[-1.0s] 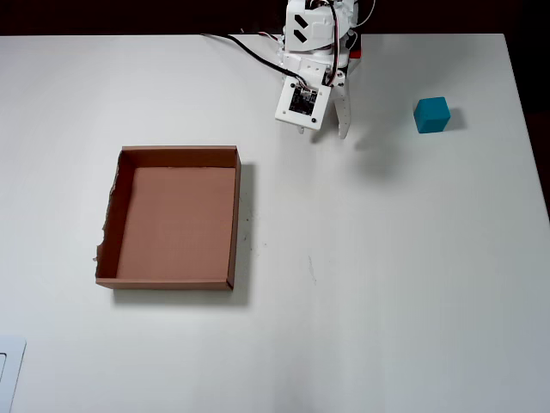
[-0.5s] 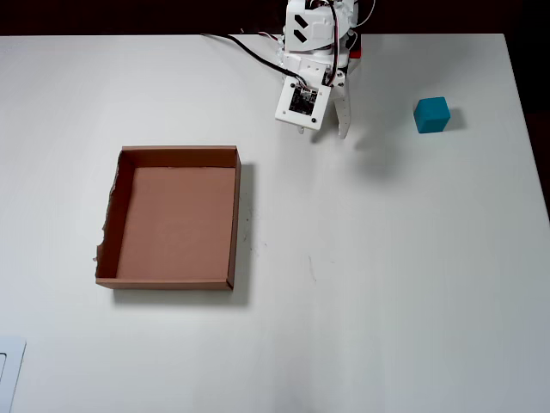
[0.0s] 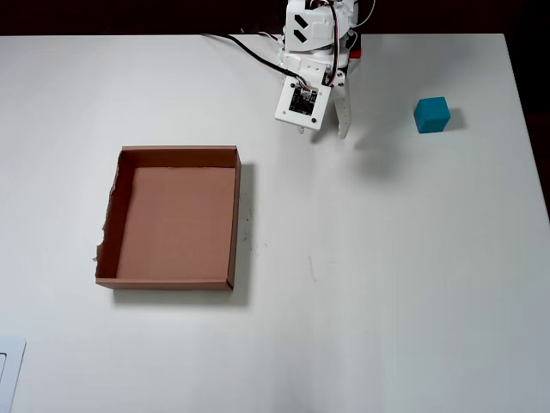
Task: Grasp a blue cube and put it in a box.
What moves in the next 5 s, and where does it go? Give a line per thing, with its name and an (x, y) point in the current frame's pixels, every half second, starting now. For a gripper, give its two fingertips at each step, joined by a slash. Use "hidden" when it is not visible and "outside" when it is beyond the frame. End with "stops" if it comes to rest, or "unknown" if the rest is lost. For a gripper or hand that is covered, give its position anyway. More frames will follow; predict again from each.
white robot gripper: (301, 132)/(342, 138) (301, 132)/(342, 138) (312, 111)/(358, 115) (342, 92)/(389, 95) (372, 86)/(422, 89) (393, 88)/(443, 95) (400, 104)/(448, 109) (408, 116)/(451, 118) (412, 118)/(450, 119) (415, 118)/(449, 119) (413, 121)/(446, 125)

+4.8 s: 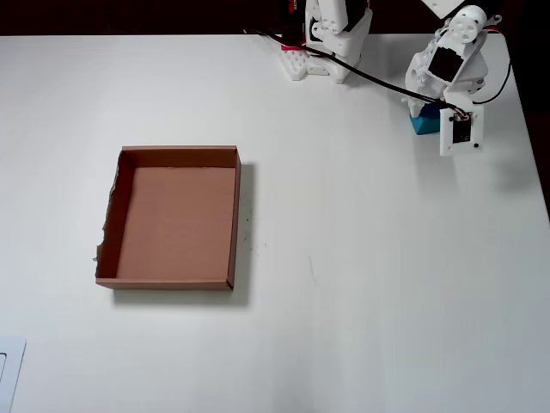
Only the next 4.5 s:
blue cube: (428, 117) (425, 132) (375, 137) (325, 142) (275, 147) (215, 153) (186, 166) (181, 197) (181, 209) (180, 212)
white robot gripper: (415, 117)/(448, 119) (410, 127)/(443, 134) (362, 129)/(392, 142) (313, 132)/(341, 149) (265, 134)/(290, 157) (208, 138)/(224, 165) (182, 152)/(192, 178) (178, 185)/(186, 209) (177, 198)/(184, 221) (175, 200)/(182, 224)

